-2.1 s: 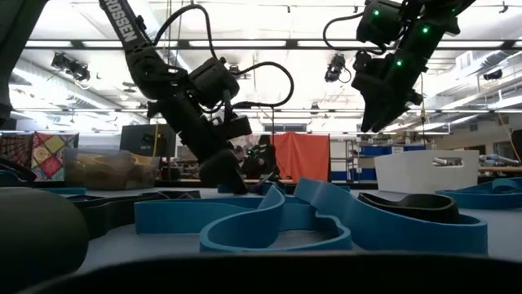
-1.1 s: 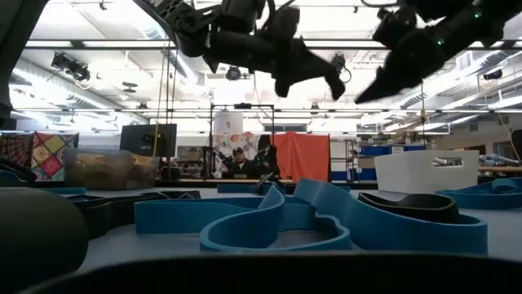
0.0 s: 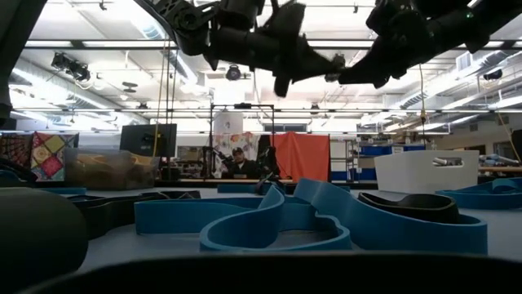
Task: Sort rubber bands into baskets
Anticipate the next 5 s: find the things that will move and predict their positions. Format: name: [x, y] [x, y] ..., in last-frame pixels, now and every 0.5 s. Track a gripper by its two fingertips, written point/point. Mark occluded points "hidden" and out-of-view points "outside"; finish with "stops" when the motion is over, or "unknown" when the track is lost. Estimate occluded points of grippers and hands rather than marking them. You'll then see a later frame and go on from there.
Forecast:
small black rubber band: [336, 69] [360, 96] [399, 131] hidden hidden hidden hidden hidden hidden hidden hidden
small black rubber band: hidden hidden hidden hidden hidden hidden hidden [321, 140] [336, 109] [338, 110] [347, 127]
robot's left gripper: [336, 71]/[337, 70] [304, 128]/[310, 121] [291, 145]/[298, 139] [296, 151]/[302, 148] [293, 166]/[299, 164] [296, 193]/[300, 196] [303, 188]/[303, 188] [324, 120]/[324, 120] [339, 92]/[339, 92] [339, 92]/[340, 91] [329, 106]/[334, 100]
robot's right gripper: [339, 82]/[339, 83] [363, 110]/[364, 110] [402, 141]/[405, 142] [398, 143]/[414, 144] [382, 136]/[400, 142] [378, 133]/[394, 139] [375, 135]/[383, 139] [349, 104]/[347, 110] [337, 99]/[331, 107] [334, 103]/[334, 104] [344, 125]/[345, 125]

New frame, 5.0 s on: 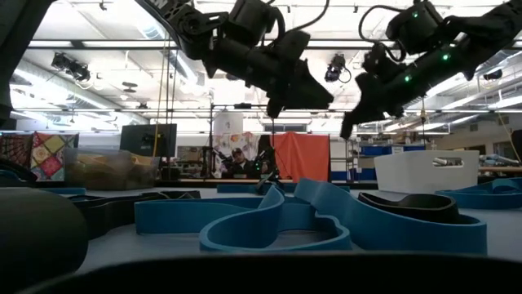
small black rubber band: [347, 127] [378, 141] [401, 149] hidden hidden hidden hidden hidden hidden hidden hidden
small black rubber band: [267, 188] [267, 188] [267, 188] [267, 188] [267, 188] [267, 188] [267, 188] [289, 161] [324, 114] [327, 97] [332, 94]
white basket: [427, 171] [427, 171] [427, 171] [431, 171] [436, 171] stops
blue rubber band: [271, 189] [271, 189] [271, 189] [271, 189] [271, 189] [271, 189] [271, 189] [278, 189] [289, 190] stops
robot's left gripper: [329, 106]/[334, 100] [301, 139]/[307, 137] [293, 145]/[299, 145] [289, 149]/[294, 150] [275, 161]/[280, 161] [267, 172]/[270, 173] [264, 184]/[269, 185] [293, 160]/[293, 160] [320, 105]/[320, 105] [324, 96]/[325, 96] [332, 89]/[332, 89]
robot's right gripper: [344, 125]/[345, 125] [377, 139]/[378, 139] [399, 141]/[400, 141] [389, 150]/[402, 147] [391, 154]/[411, 150] [353, 128]/[362, 133] [353, 126]/[361, 131] [347, 111]/[348, 119] [353, 85]/[348, 98] [347, 81]/[341, 97] [339, 90]/[337, 98]

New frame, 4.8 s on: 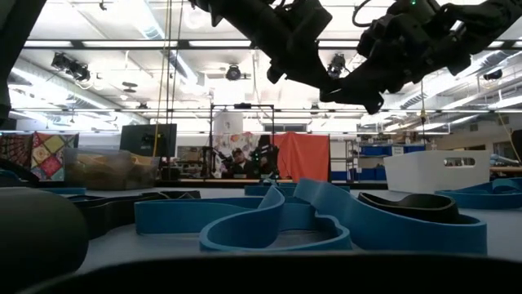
small black rubber band: [331, 91] [333, 98] [363, 120] [405, 127] [427, 140] hidden hidden hidden hidden hidden hidden
robot's left gripper: [333, 88]/[333, 88] [318, 93]/[320, 93] [282, 81]/[284, 79] [254, 89]/[255, 87] [225, 140]/[226, 140] [245, 148]/[246, 149] [253, 146]/[255, 147] stops
robot's right gripper: [340, 84]/[335, 100] [338, 96]/[338, 96] [368, 119]/[368, 119] [410, 127]/[410, 127] [429, 139]/[430, 139] [428, 152]/[443, 151] [465, 134]/[476, 137] [492, 149]/[502, 150] [505, 179]/[512, 173] [515, 197]/[518, 191] [483, 182]/[483, 181]

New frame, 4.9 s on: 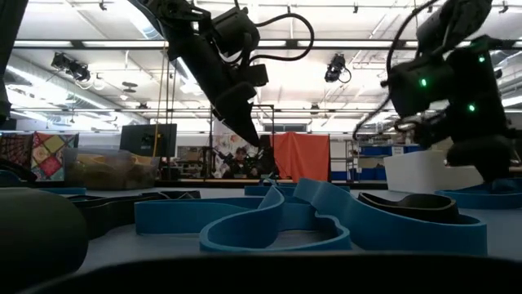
small black rubber band: hidden [427, 126] [429, 130] [431, 143] hidden hidden hidden hidden hidden hidden hidden
long black rubber band: [13, 173] [13, 173] [13, 173] [13, 173] [13, 173] [13, 173] [13, 173] [13, 173] [13, 173] [23, 153] [39, 123]
robot's left gripper: [257, 146]/[258, 146] [261, 134]/[262, 134] [241, 101]/[242, 99] [212, 94]/[212, 91] [189, 107]/[189, 102] [184, 126]/[183, 121] [156, 157]/[154, 152] [66, 145]/[66, 144] [9, 179]/[7, 175] outside [90, 97]/[90, 97]
robot's right gripper: [502, 191]/[502, 191] [418, 124]/[418, 124] [424, 130]/[424, 129] [421, 149]/[422, 148] [419, 150]/[426, 145] [394, 136]/[406, 135] [338, 106]/[344, 114] [319, 129]/[326, 131] [322, 150]/[327, 151] [321, 149]/[327, 151] [287, 121]/[291, 130]

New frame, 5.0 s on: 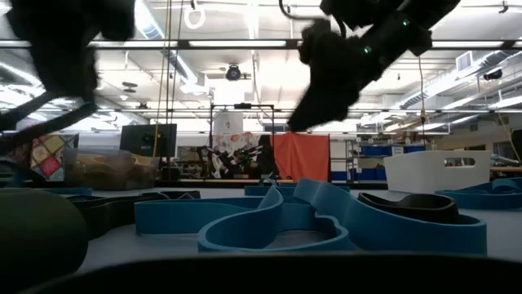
long black rubber band: [39, 123] [138, 126] [217, 132] [225, 139] [273, 128] [350, 98] [407, 108] [436, 131] [421, 149] [411, 159] [411, 159]
robot's left gripper: [90, 97]/[90, 97] [192, 33]/[192, 32] [230, 64]/[230, 63] [236, 72]/[236, 69] [187, 126]/[189, 119] [162, 134]/[163, 129] [142, 138]/[143, 134] [78, 142]/[77, 139] [12, 145]/[7, 144] outside outside
robot's right gripper: [287, 121]/[291, 130] [247, 78]/[244, 91] [232, 66]/[231, 82] [235, 89]/[235, 90] [275, 94]/[275, 94] [350, 71]/[350, 71] [408, 80]/[409, 80] [425, 102]/[431, 100] [417, 109]/[437, 100] [395, 108]/[415, 104] [395, 130]/[412, 125]

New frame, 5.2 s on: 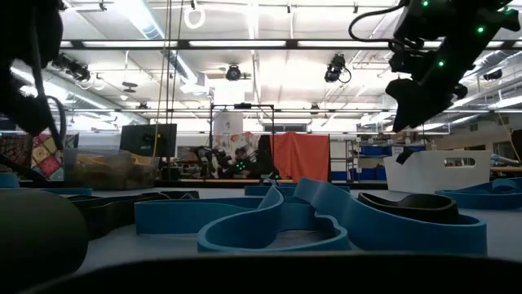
blue rubber band: [8, 180] [8, 180] [10, 180] [11, 180] [11, 180] [25, 175] [42, 157] [54, 140] [58, 159] [62, 179] [64, 187]
long black rubber band: [20, 171] [20, 171] [20, 171] [20, 171] [20, 171] [28, 163] [57, 150] [90, 142] [93, 158] [97, 173] [98, 179]
robot's left gripper: outside outside [55, 139]/[55, 139] [79, 97]/[81, 95] [3, 169]/[17, 173] [8, 191]/[10, 192] [124, 98]/[125, 97] [107, 113]/[107, 111] [82, 141]/[81, 137] [57, 181]/[57, 185] [62, 183]/[62, 183]
robot's right gripper: [395, 132]/[412, 127] [390, 129]/[405, 126] [386, 128]/[400, 126] [385, 128]/[398, 128] [385, 129]/[397, 129] [382, 127]/[394, 128] [358, 124]/[364, 133] [335, 126]/[333, 143] [320, 115]/[310, 136] [315, 117]/[306, 137] [314, 117]/[306, 137]

